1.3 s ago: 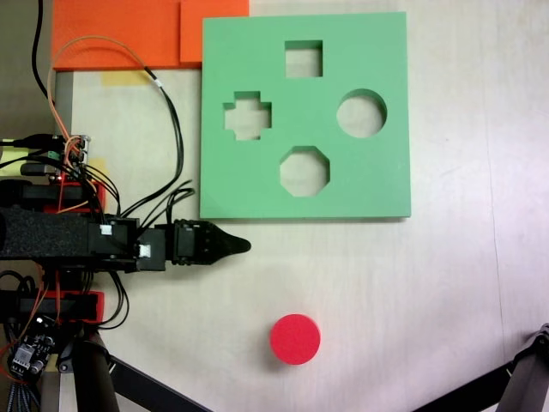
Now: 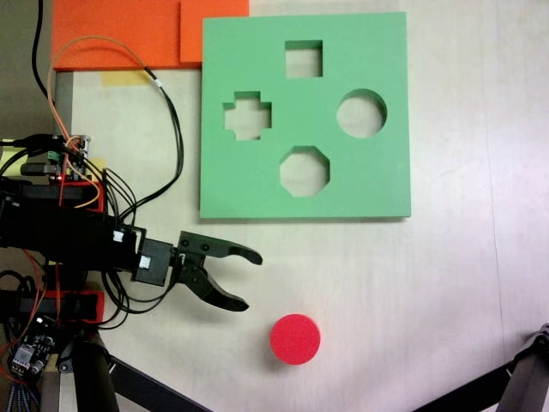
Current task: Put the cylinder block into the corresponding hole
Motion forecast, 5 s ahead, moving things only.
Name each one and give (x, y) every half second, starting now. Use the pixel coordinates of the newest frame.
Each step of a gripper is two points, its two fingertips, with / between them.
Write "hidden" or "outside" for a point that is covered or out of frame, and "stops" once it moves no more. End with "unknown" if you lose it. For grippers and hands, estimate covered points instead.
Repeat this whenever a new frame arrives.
red cylinder block: (295, 338) (295, 339) (294, 340) (297, 318) (309, 202) (326, 104) (352, 97) (368, 100) (366, 106) (363, 110) (363, 110)
black robot gripper: (261, 262)/(248, 307) (281, 283)/(262, 331) (302, 305)/(276, 354) (318, 298)/(293, 349) (316, 177)/(320, 231) (321, 76)/(350, 133) (346, 70)/(373, 126) (361, 73)/(386, 128) (357, 79)/(383, 137) (331, 116)/(354, 162) (287, 188)/(299, 206)

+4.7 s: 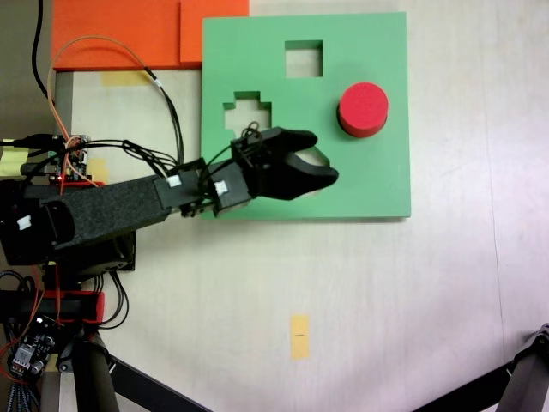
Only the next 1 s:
black robot gripper: (317, 139)/(338, 175) (267, 221)/(273, 226) (251, 241)/(253, 240)

